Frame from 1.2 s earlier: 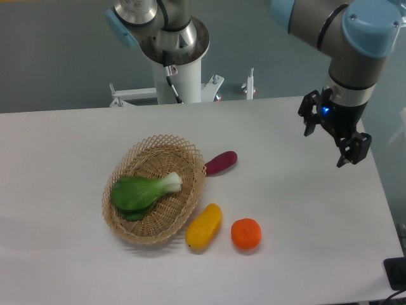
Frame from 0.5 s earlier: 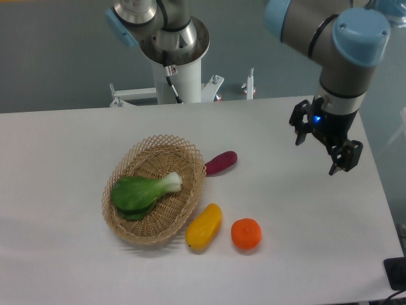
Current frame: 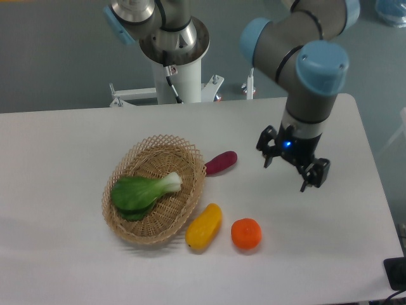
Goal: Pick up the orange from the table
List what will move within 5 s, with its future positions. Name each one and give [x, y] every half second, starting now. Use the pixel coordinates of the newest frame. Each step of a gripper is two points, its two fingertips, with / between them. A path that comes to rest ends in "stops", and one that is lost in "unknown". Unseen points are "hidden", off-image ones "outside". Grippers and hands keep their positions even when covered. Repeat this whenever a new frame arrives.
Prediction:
orange: [246, 234] [246, 234] [246, 234] [246, 234] [246, 234] [246, 234] [246, 234] [247, 233] [251, 235] [253, 239] [258, 230]
gripper: [300, 188]/[267, 167] [287, 219]/[256, 196] [265, 228]/[236, 206] [263, 235]/[231, 218] [260, 241]/[228, 225] [264, 241]/[232, 226] [262, 243]/[232, 228] [258, 241]/[235, 229] [260, 241]/[240, 231] [264, 249]/[240, 239] [271, 234]/[240, 226]

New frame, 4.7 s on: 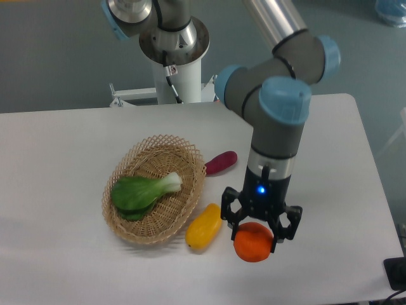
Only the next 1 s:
orange: [254, 242] [262, 220] [268, 216]
gripper: [267, 250]/[239, 241] [277, 224]/[244, 216] [285, 221]/[252, 213]

